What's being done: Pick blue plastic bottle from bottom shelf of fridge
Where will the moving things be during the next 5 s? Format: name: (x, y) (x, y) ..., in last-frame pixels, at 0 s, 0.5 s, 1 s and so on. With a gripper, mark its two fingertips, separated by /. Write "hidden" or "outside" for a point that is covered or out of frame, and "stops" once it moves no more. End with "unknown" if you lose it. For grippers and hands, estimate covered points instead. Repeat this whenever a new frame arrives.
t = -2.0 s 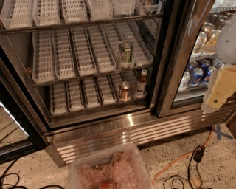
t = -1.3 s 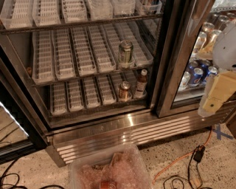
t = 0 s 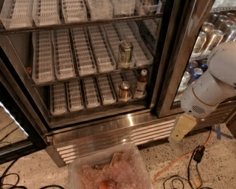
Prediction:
robot gripper: (172, 141)/(176, 98) (164, 137)/(176, 98) (150, 127)/(170, 99) (145, 124)/(167, 98) (141, 120)/(164, 98) (135, 114)/(160, 96) (128, 103)/(153, 89) (125, 103)/(150, 87) (123, 103)/(146, 86) (124, 109)/(149, 94) (124, 115)/(152, 100)

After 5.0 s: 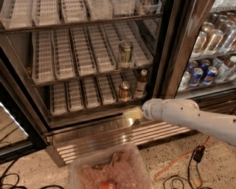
robot gripper: (124, 115)/(152, 100) (129, 113)/(156, 99) (129, 111)/(156, 96) (126, 108)/(154, 93) (124, 106)/(152, 90) (122, 104)/(151, 90) (121, 105)/(150, 92) (122, 104)/(149, 93) (125, 100)/(148, 91) (129, 95)/(147, 90) (133, 93)/(150, 90)

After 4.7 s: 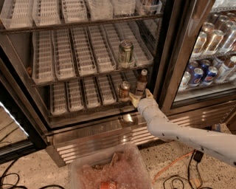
robot gripper: (130, 94)/(147, 90) (134, 92)/(151, 89) (133, 92)/(150, 89) (131, 92)/(148, 88) (133, 89)/(150, 86) (133, 87)/(150, 85) (132, 86)/(149, 84) (132, 86)/(148, 84) stops

